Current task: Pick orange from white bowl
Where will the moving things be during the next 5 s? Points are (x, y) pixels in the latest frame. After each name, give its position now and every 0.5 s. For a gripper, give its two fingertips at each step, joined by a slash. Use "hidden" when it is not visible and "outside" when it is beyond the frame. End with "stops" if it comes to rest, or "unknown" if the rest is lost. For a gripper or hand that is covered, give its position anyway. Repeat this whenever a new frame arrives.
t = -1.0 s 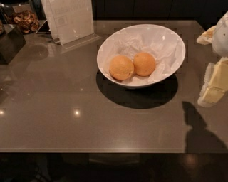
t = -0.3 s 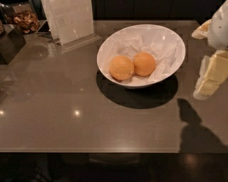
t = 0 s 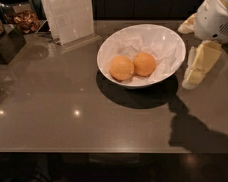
robot gripper: (187, 86)/(180, 30) (176, 76)/(168, 26) (169, 71)/(162, 23) (162, 70)/(156, 27) (155, 69)/(150, 30) (154, 69)/(149, 31) (153, 69)/(148, 31) (151, 69)/(147, 34) (149, 69)/(146, 39) (149, 71)/(146, 41) (148, 73)/(145, 45)

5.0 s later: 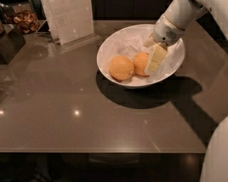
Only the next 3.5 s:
orange: (144, 64) (144, 64) (144, 64) (145, 64) (146, 65) (147, 61) (151, 50) (157, 46)
robot gripper: (148, 73)/(145, 45) (146, 76)/(143, 49) (144, 79)/(142, 52) (141, 77)/(143, 53) (141, 76)/(143, 54) (143, 73)/(145, 51) (148, 63)/(150, 39) (154, 61)/(154, 33)

